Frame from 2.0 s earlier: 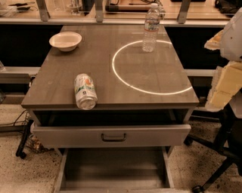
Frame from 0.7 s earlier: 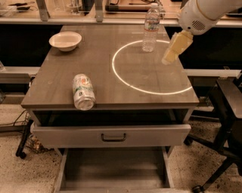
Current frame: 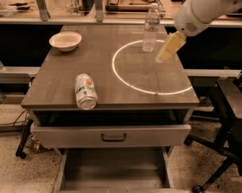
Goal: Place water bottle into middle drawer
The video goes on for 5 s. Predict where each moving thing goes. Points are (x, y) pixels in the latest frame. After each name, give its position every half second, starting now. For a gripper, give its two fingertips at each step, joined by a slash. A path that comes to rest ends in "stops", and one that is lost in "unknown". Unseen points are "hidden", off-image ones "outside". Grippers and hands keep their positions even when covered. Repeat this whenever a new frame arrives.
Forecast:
clear plastic water bottle: (151, 29) (151, 29) (151, 29) (148, 28) (147, 24) (148, 21) (151, 20) (151, 24) (165, 29) (197, 42) (210, 57)
robot gripper with yellow fingers: (157, 61)/(165, 46) (146, 51)/(152, 39) (140, 42)/(146, 31) (135, 37)/(144, 26) (138, 30)/(145, 21) (143, 23)/(147, 18) (146, 23)/(150, 17) (147, 26)/(151, 20) (163, 31)/(168, 25) (193, 43)/(199, 36) (206, 58)/(213, 50)

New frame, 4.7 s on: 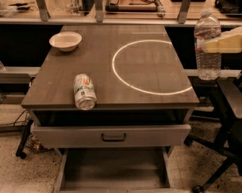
clear plastic water bottle: (208, 46) (212, 63) (216, 79) (214, 95) (212, 112) (204, 128) (182, 146) (162, 162) (157, 165) (142, 165) (134, 165)
robot gripper with yellow fingers: (203, 47)/(210, 40) (208, 64)/(215, 54) (214, 82)/(220, 69) (213, 99)/(219, 85) (213, 117)/(217, 100) (206, 135)/(209, 116) (185, 154)/(187, 132) (164, 170)/(166, 147) (157, 173)/(160, 151) (143, 174)/(146, 152) (134, 174)/(137, 153)

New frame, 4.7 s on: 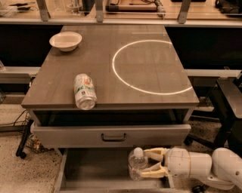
clear plastic water bottle: (138, 164) (132, 165) (127, 166) (123, 165) (124, 163) (128, 165) (137, 169) (147, 173) (157, 173) (155, 174) (153, 175)
robot gripper with yellow fingers: (138, 174)/(141, 152) (132, 174)/(135, 154) (126, 175)/(129, 156) (121, 173)/(125, 155) (123, 181)/(128, 149) (129, 188)/(134, 148) (138, 181)/(142, 154) (147, 173)/(149, 160) (158, 168)/(161, 161) (151, 168)/(153, 163) (144, 168)/(145, 164)

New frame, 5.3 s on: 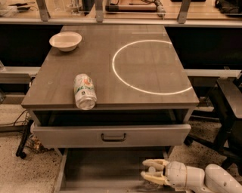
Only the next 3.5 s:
clear plastic water bottle: (152, 177) (150, 171) (146, 164) (144, 160) (147, 162) (141, 165) (134, 168) (130, 169)
robot gripper with yellow fingers: (141, 174)/(143, 163) (144, 188)/(147, 152) (148, 191)/(151, 150) (156, 191)/(160, 151) (173, 191)/(179, 151) (194, 189)/(197, 161) (215, 186)/(215, 171) (229, 183)/(226, 178)

